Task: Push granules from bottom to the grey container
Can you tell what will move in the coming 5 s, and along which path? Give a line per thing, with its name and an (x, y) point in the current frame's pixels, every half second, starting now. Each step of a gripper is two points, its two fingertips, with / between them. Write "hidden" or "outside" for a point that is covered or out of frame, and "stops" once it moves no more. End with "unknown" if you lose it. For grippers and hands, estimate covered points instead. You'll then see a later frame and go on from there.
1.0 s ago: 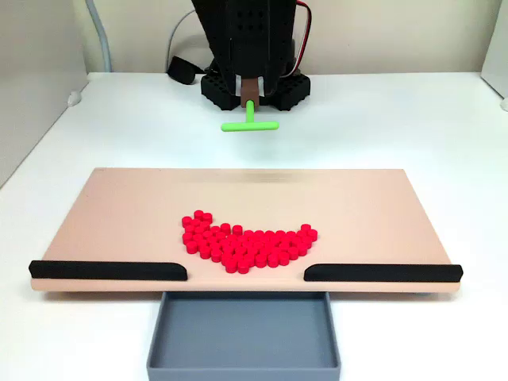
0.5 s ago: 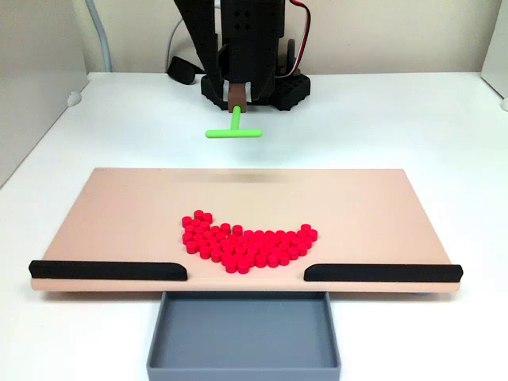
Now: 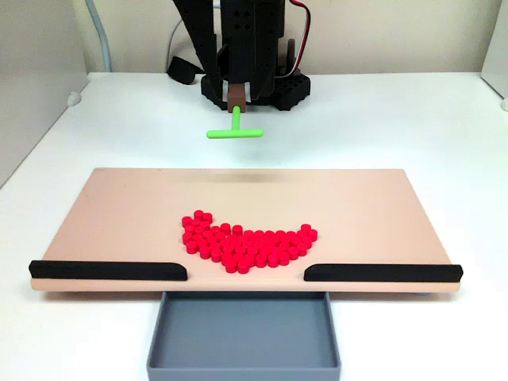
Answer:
green T-shaped pusher with brown handle: (236, 113) (237, 113) (237, 113) (236, 112) (211, 121) (198, 144) (204, 171) (207, 183) (206, 185) (203, 195) (201, 203)
black robot gripper: (225, 98)/(249, 98) (225, 98)/(250, 98) (225, 98)/(250, 98) (225, 98)/(249, 97) (201, 106)/(226, 106) (188, 128)/(214, 129) (194, 155)/(220, 155) (196, 165)/(222, 166) (195, 168)/(221, 168) (191, 178)/(218, 178) (189, 185)/(216, 185)

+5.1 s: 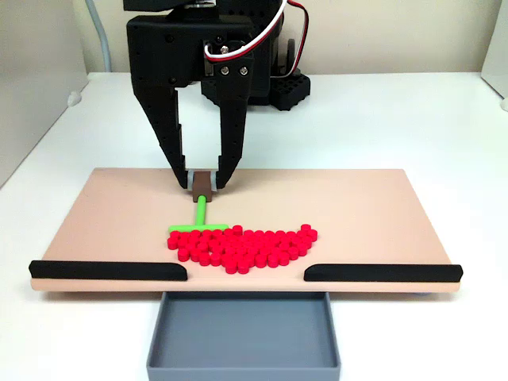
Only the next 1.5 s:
green T-shaped pusher with brown handle: (201, 204) (199, 159) (265, 110) (253, 114)
black robot gripper: (189, 187)/(216, 187) (186, 143)/(214, 143) (253, 97)/(280, 97) (242, 102)/(270, 102)

